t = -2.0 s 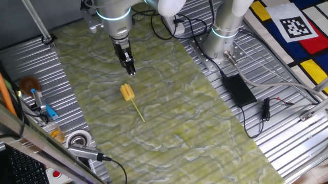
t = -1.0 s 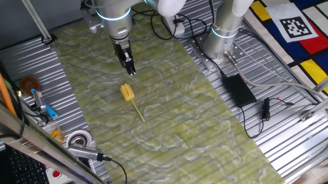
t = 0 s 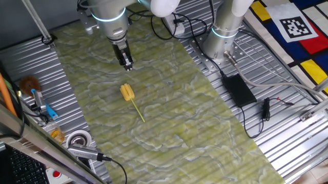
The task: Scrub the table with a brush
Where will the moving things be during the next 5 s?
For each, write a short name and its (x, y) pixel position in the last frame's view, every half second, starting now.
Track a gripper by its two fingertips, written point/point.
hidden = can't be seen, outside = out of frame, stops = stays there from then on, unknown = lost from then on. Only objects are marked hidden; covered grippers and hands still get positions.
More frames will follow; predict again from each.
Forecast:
gripper: (129, 72)/(125, 64) (127, 68)/(127, 68) (127, 68)/(127, 68) (127, 68)/(127, 68) (127, 68)/(127, 68) (127, 68)/(127, 68) (128, 69)/(128, 69) (136, 89)/(136, 89) (140, 98)/(136, 97) (143, 103)/(139, 103) (143, 102)/(138, 102)

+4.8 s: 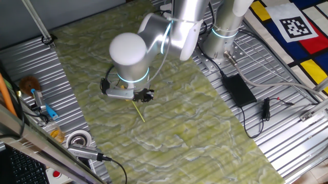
yellow sponge brush with green handle: (131, 100) (131, 100) (131, 100) (131, 100) (131, 100) (131, 100) (131, 100) (134, 99) (137, 98) (139, 94) (140, 90)
gripper: (143, 102)/(139, 102) (143, 102)/(139, 102) (142, 103)/(138, 104) (142, 109)/(138, 110) (144, 111)/(137, 113) (146, 114)/(137, 115) (146, 115)/(138, 116) (144, 115)/(140, 116) (143, 116)/(141, 116) (140, 113)/(139, 113) (139, 109)/(138, 109)

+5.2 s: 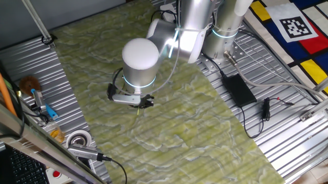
yellow sponge brush with green handle: (141, 89) (143, 88) (143, 87) (144, 87) (144, 88) (145, 91) (147, 94) (145, 95) (143, 96) (143, 98) (143, 100)
gripper: (139, 109)/(139, 109) (138, 107)/(138, 107) (138, 106)/(137, 106) (137, 107)/(136, 106) (137, 107)/(136, 107) (138, 110)/(137, 110) (139, 113)/(139, 113) (139, 115)/(138, 115) (136, 115)/(135, 115) (134, 116)/(133, 115) (136, 120)/(136, 120)

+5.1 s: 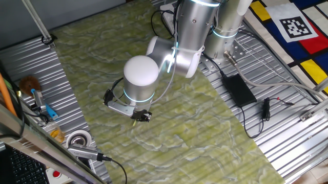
yellow sponge brush with green handle: (144, 101) (142, 99) (141, 97) (141, 98) (140, 98) (139, 96) (140, 97) (143, 100) (146, 103) (146, 103) (142, 100)
gripper: (137, 120)/(136, 120) (135, 118)/(134, 117) stops

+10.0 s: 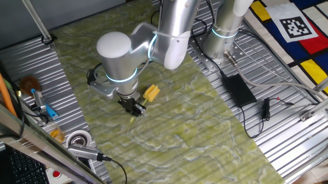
yellow sponge brush with green handle: (146, 100) (146, 100) (146, 99) (143, 97) (139, 94) (138, 94) (139, 95) (143, 97) (147, 100) stops

